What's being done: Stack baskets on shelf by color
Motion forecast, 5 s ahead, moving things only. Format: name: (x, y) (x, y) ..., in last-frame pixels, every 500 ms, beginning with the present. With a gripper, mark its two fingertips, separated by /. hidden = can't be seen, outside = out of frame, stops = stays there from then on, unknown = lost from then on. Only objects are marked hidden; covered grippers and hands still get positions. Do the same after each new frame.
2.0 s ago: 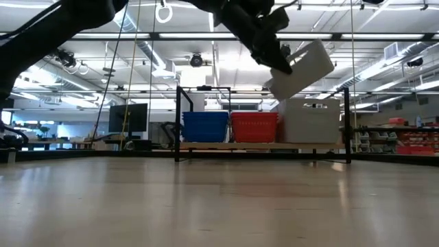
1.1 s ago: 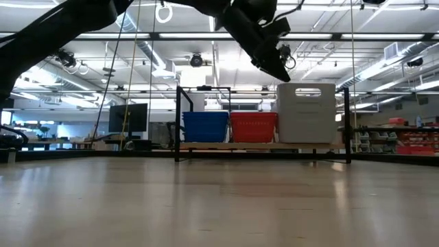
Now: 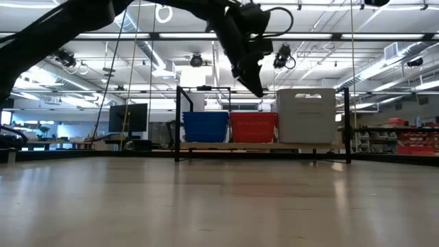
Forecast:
robot's left gripper: (262, 95)/(264, 95) (271, 105)/(272, 105) (278, 100)/(279, 99) (292, 53)/(293, 48) (306, 92)/(308, 91) (304, 93)/(306, 92) (309, 28)/(311, 23) outside outside outside (158, 50)/(158, 50)
robot's right gripper: outside outside outside outside/(337, 4) outside/(339, 3) outside/(339, 2) outside/(339, 3) outside outside (361, 24)/(361, 24) (347, 53)/(347, 53)

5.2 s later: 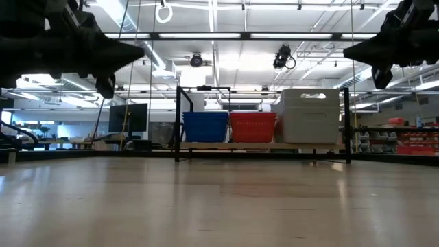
robot's left gripper: (144, 55)/(144, 55) (129, 55)/(129, 55) (119, 41)/(119, 41) (120, 41)/(120, 41) (118, 51)/(118, 51) (119, 69)/(119, 68) stops
robot's right gripper: (342, 55)/(342, 55) (341, 56)/(341, 56) (343, 30)/(343, 30) (347, 26)/(347, 26) (340, 47)/(340, 47) stops

